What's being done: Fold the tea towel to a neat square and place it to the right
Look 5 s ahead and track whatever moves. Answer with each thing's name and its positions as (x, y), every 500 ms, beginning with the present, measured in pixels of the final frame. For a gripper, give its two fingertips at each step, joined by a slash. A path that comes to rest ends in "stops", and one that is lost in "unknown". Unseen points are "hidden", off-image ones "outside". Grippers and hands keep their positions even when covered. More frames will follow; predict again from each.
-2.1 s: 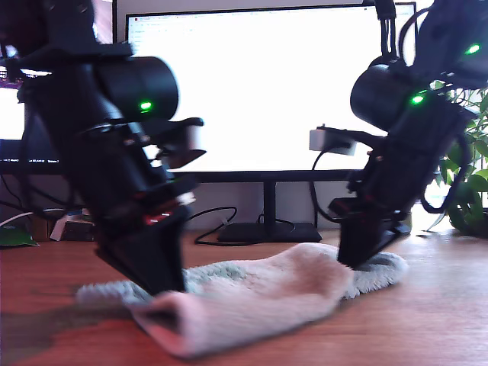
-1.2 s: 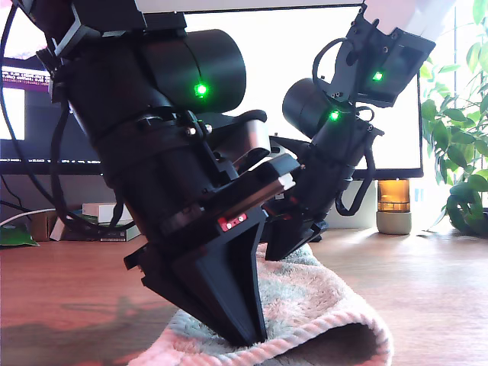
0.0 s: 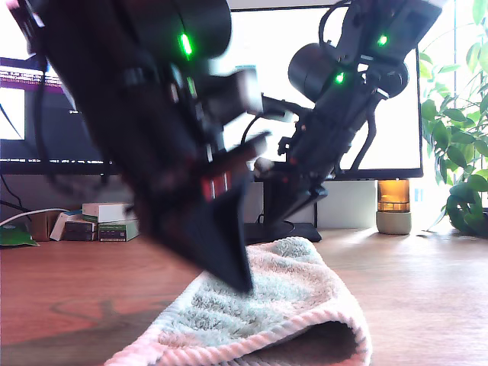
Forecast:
left gripper: (242, 292)/(250, 288) (221, 197)/(229, 193) (184, 169)/(188, 165) (153, 120)/(160, 110) (139, 106)/(147, 93) (155, 162)/(163, 151) (168, 214)/(177, 201) (167, 215)/(176, 203) stops
right gripper: (269, 227)/(265, 225) (282, 166)/(278, 162) (305, 132)/(300, 128) (358, 127)/(351, 120) (390, 152)/(381, 141) (398, 247)/(370, 218) (401, 331)/(348, 281) (385, 345)/(329, 302) (368, 360)/(311, 324) (358, 364)/(314, 344) (352, 364)/(331, 363)

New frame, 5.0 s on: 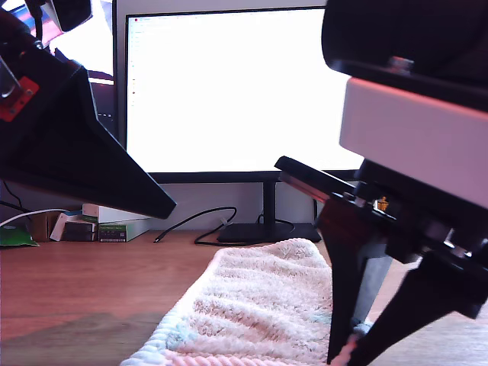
fluffy pale tea towel: (261, 310) (246, 305) (235, 298) (228, 285) (231, 287) (240, 299) (236, 269) (225, 257) (212, 274) stops
left gripper: (165, 218)/(175, 205) (172, 230)/(181, 217) (193, 277)/(201, 266) (214, 326)/(197, 296) (215, 342)/(188, 305) (207, 345)/(191, 319) (216, 294)/(203, 277) (205, 272)/(195, 259) (170, 295)/(169, 274) (161, 279)/(164, 260) (160, 252)/(164, 237)
right gripper: (352, 364)/(331, 363) (292, 300)/(282, 285) (253, 249)/(251, 225) (244, 233)/(243, 208) (254, 236)/(251, 211) (275, 252)/(269, 229) (297, 262)/(286, 235) (310, 266)/(305, 239) (336, 291)/(330, 262) (333, 271)/(329, 246) (321, 238)/(321, 220)

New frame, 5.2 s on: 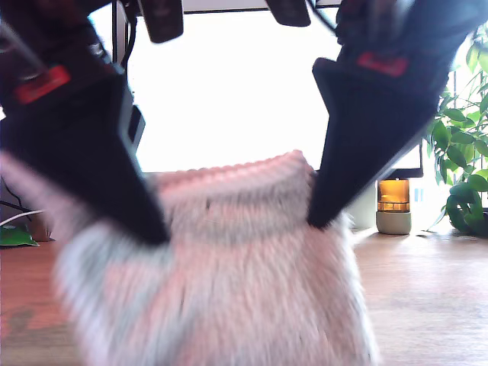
fluffy pale tea towel: (210, 274) (223, 278) (237, 281) (244, 284) (249, 292) (255, 297) (254, 299) (248, 293) (241, 286) (243, 294) (245, 301)
left gripper: (160, 241)/(165, 227) (178, 243)/(182, 231) (196, 245)/(199, 234) (207, 250)/(210, 240) (208, 258)/(211, 248) (199, 259)/(203, 249) (192, 249)/(197, 242) (182, 204)/(187, 199) (170, 161)/(175, 156) (164, 163)/(169, 159) (158, 165)/(163, 161)
right gripper: (316, 225)/(317, 210) (312, 235)/(315, 222) (308, 245)/(312, 235) (304, 258)/(310, 249) (307, 281)/(315, 273) (311, 284)/(323, 276) (296, 261)/(317, 255) (293, 224)/(308, 220) (298, 213)/(306, 211) (278, 205)/(291, 205) (258, 196)/(276, 198)

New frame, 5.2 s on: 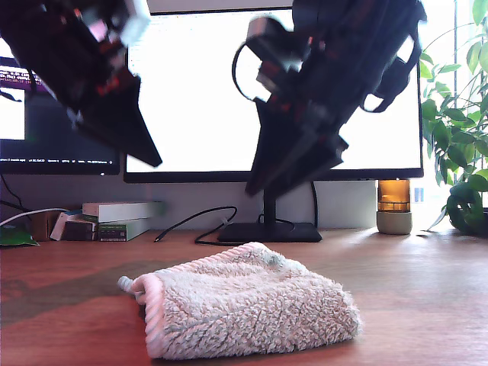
fluffy pale tea towel: (246, 303) (246, 303) (246, 303) (246, 303) (246, 303) (246, 304) (246, 302) (248, 298) (254, 302) (264, 300) (281, 296)
left gripper: (156, 166)/(161, 162) (156, 161)/(162, 156) (157, 155)/(163, 150) (156, 155)/(163, 149) (155, 156)/(162, 149) stops
right gripper: (250, 193)/(270, 196) (249, 209)/(271, 214) (248, 225)/(271, 232) (250, 237)/(273, 244) (249, 242)/(271, 248) (250, 257)/(273, 259) (250, 255)/(268, 256) (250, 244)/(263, 244) (266, 250)/(276, 248) (281, 240)/(290, 238) (307, 234)/(319, 232)

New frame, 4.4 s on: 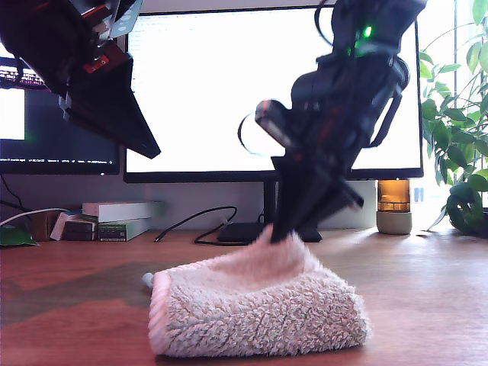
fluffy pale tea towel: (260, 301) (281, 295) (280, 298) (280, 300) (280, 300) (280, 300) (280, 300) (280, 300) (280, 302) (280, 303) (310, 278)
left gripper: (152, 159)/(159, 153) (153, 158)/(160, 152) (153, 158)/(159, 152) (152, 159)/(159, 152) (141, 136)/(147, 129) (127, 108)/(134, 101) (113, 79)/(120, 72) (113, 84)/(120, 73) (113, 88)/(120, 75) stops
right gripper: (274, 242)/(284, 239) (307, 233)/(317, 231) (310, 238)/(326, 237) (313, 244)/(335, 243) (306, 204)/(321, 201) (296, 152)/(300, 148) (286, 100)/(280, 95) (252, 206)/(245, 198) (255, 282)/(248, 276) (260, 300)/(253, 294) (311, 278)/(303, 275)

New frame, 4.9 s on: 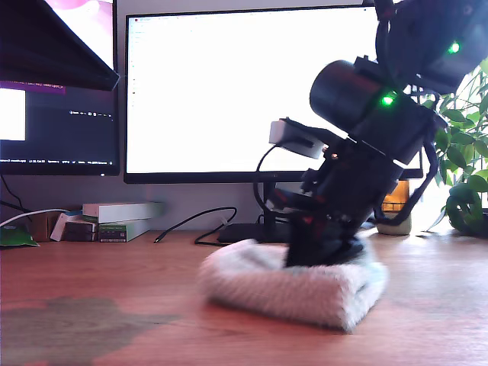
fluffy pale tea towel: (296, 281) (369, 269) (461, 275) (482, 278) stops
left gripper: (111, 90)/(119, 77) (111, 90)/(119, 77) (111, 90)/(119, 77) (112, 89)/(120, 76) (112, 88)/(120, 75) (109, 88)/(116, 77) (92, 88)/(98, 79) (44, 99)/(49, 92) (6, 114)/(11, 111) outside outside
right gripper: (296, 281)/(288, 278) (372, 268)/(364, 267) (479, 274)/(471, 273) outside outside outside outside outside outside outside outside

